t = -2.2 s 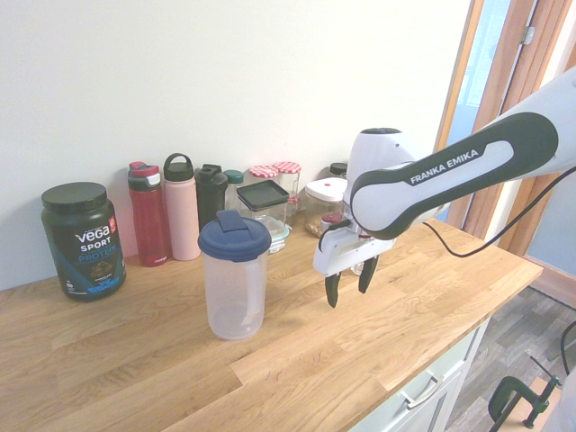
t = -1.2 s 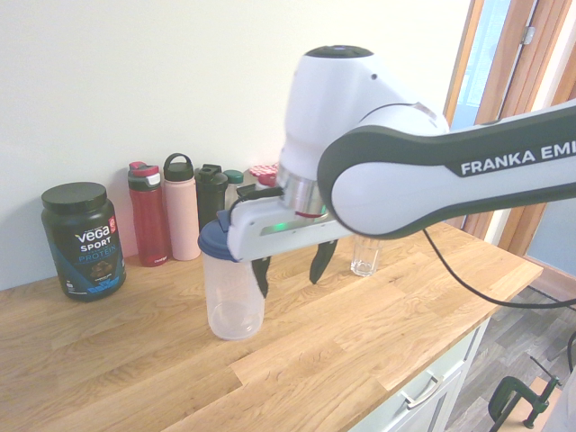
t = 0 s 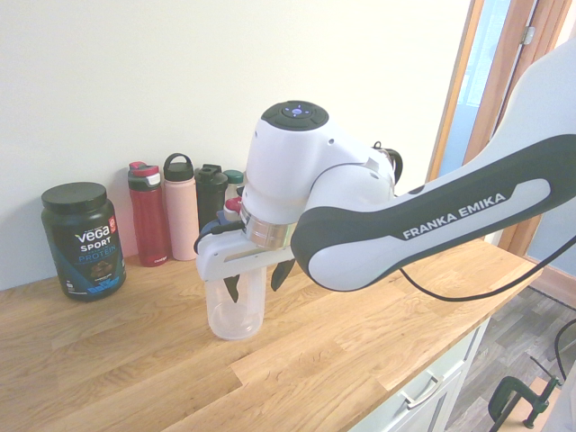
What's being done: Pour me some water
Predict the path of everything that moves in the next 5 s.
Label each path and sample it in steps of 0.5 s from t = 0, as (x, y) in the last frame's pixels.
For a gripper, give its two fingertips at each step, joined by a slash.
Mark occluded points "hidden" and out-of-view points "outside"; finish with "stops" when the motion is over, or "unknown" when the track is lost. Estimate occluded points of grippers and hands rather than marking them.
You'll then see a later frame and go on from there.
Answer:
clear pitcher with blue lid: (235, 274) (233, 276) (231, 278) (229, 278) (258, 258) (357, 243) (388, 230) (401, 219) (415, 207) (423, 197) (431, 194)
robot gripper: (236, 302)/(274, 291) (242, 303)/(267, 294) (245, 304)/(261, 296) (246, 301)/(262, 292) (281, 276)/(295, 266) (387, 245)/(391, 239) (418, 228)/(418, 222) (429, 213)/(428, 208) (441, 199)/(438, 193) (447, 186)/(443, 181) (452, 181)/(448, 176)

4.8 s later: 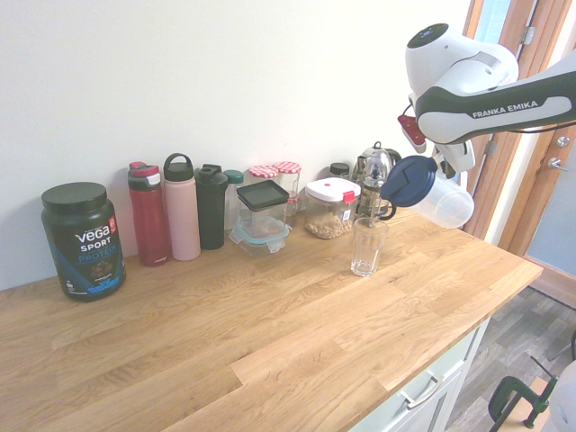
clear pitcher with blue lid: (428, 192) (436, 198) (442, 198) (406, 216) (371, 234) (321, 243) (255, 249) (225, 269) (223, 275) stops
robot gripper: (450, 178)/(446, 174) (456, 184)/(452, 179) (466, 185)/(462, 180) (431, 211)/(431, 206) (395, 238)/(401, 233) (342, 256)/(352, 250) (274, 266)/(285, 260) (248, 286)/(258, 280) (246, 293)/(256, 286) (244, 297)/(258, 287) (243, 305)/(263, 288)

